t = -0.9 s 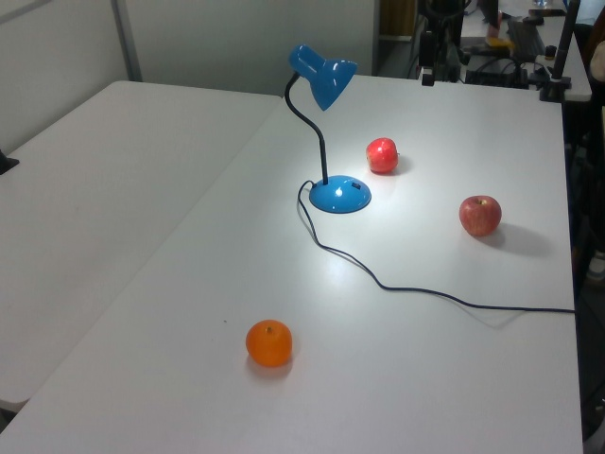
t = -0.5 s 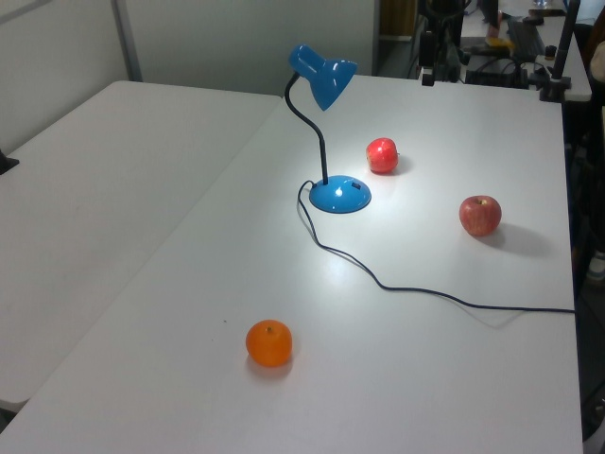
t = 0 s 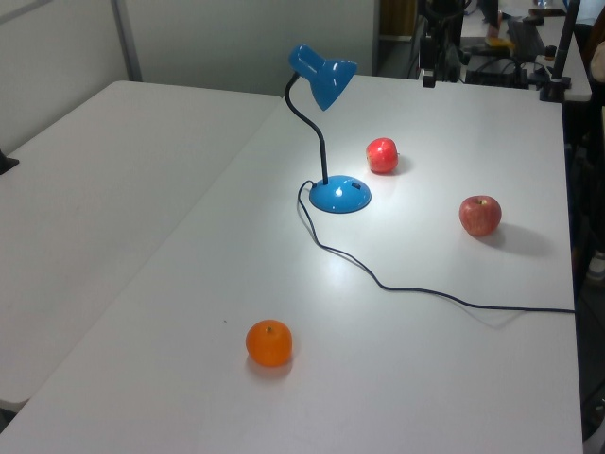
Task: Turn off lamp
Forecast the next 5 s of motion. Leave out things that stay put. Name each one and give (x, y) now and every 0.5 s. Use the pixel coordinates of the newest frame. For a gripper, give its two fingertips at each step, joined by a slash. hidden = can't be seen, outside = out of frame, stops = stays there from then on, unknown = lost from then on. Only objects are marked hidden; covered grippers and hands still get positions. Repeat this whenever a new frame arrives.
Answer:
gripper: (438, 70)/(429, 86) (433, 83)/(433, 83) (433, 88)/(433, 88) (420, 128)/(419, 128) (391, 164)/(391, 165) (369, 175)/(369, 175) (361, 179)/(361, 179) (361, 183)/(361, 183) (361, 184)/(361, 184) (369, 190)/(369, 190) (395, 183)/(394, 183)

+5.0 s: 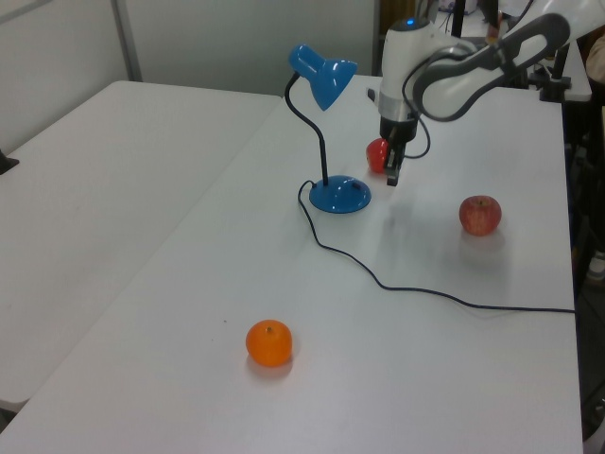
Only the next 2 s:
gripper: (393, 184)/(393, 184) (414, 138)/(414, 138) (424, 94)/(424, 94) (433, 78)/(431, 84) (437, 64)/(429, 85)

